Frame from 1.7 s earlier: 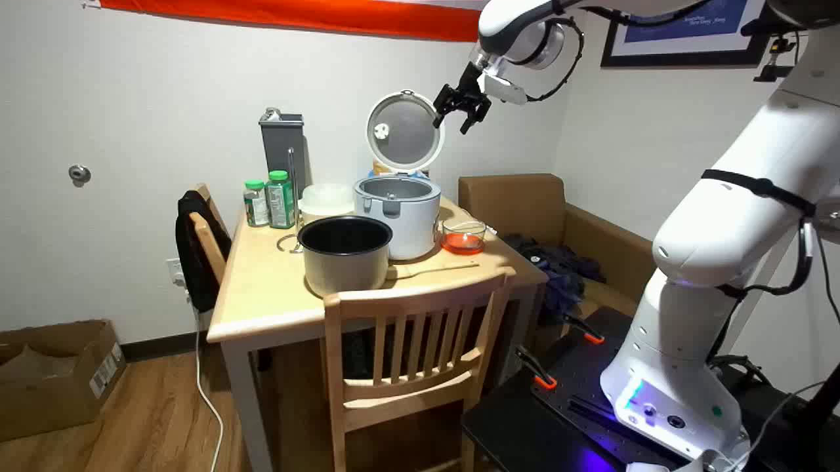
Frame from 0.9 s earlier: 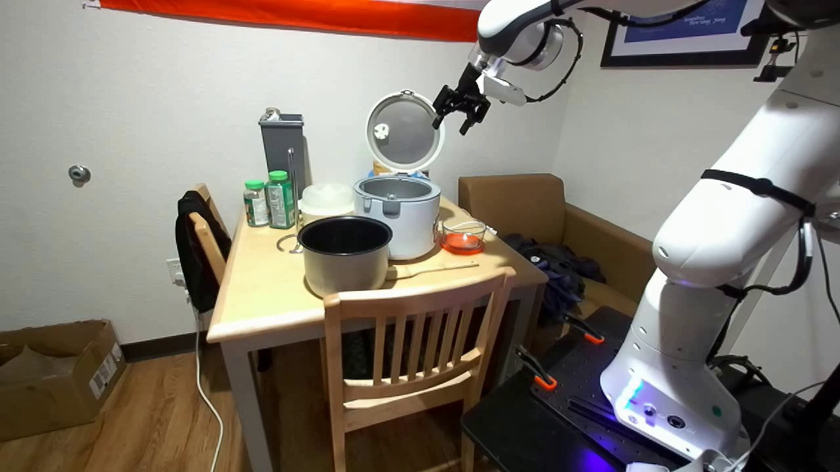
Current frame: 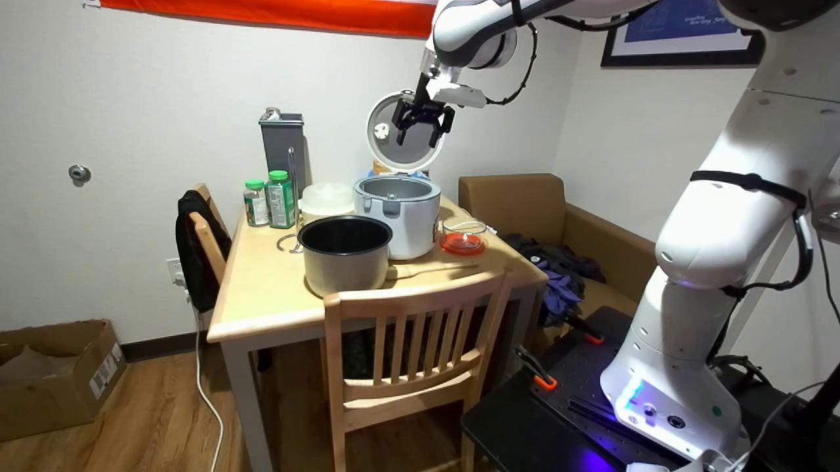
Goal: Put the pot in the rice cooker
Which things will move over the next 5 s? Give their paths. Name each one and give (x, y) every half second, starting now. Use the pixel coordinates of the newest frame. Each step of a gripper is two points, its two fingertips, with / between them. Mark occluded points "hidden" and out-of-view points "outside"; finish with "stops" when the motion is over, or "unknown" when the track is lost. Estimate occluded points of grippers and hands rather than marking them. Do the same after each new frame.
gray metal pot with black interior: (345, 256) (345, 256) (345, 256) (345, 256) (345, 256) (345, 256) (345, 256) (345, 255) (338, 253) (331, 250) (326, 242)
gripper: (430, 146)/(401, 143) (422, 163)/(390, 158) (414, 197)/(380, 194) (410, 209)/(377, 208) (408, 225)/(374, 224) (400, 245)/(365, 242) (397, 253)/(365, 248) (385, 257)/(373, 255) (382, 255)/(379, 254) (381, 254)/(378, 253) (378, 230)/(374, 229)

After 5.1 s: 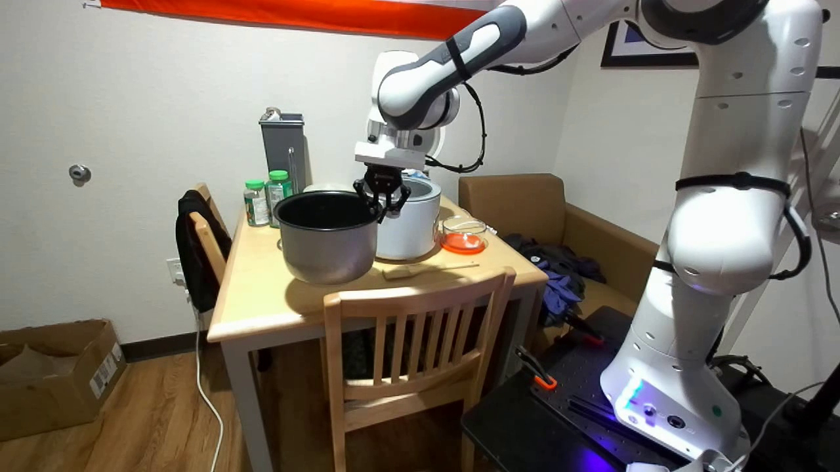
gray metal pot with black interior: (327, 236) (333, 205) (333, 168) (337, 174) (343, 171) (354, 158) (368, 151) (382, 150) (389, 155) (394, 160) (395, 165)
gripper: (380, 223)/(376, 223) (388, 189)/(384, 189) (387, 156)/(384, 155) (387, 156)/(383, 155) (394, 164)/(391, 163) (399, 149)/(396, 148) (411, 146)/(408, 145) (422, 145)/(419, 144) (425, 151)/(423, 150) (430, 155)/(428, 154) (430, 163)/(427, 162)

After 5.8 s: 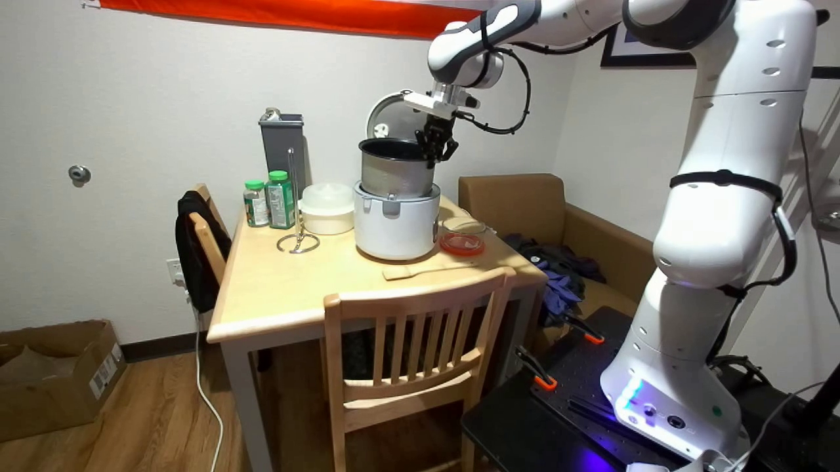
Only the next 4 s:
gray metal pot with black interior: (396, 173) (394, 179) (392, 183) (393, 185) (394, 193) (395, 202) (396, 211) stops
gripper: (430, 169)/(428, 168) (426, 180)/(423, 179) (425, 183)/(423, 182) (426, 185)/(423, 184) (427, 189)/(425, 188) (427, 197)/(425, 197) (432, 193)/(420, 188) (440, 169)/(415, 157) (439, 154)/(411, 142)

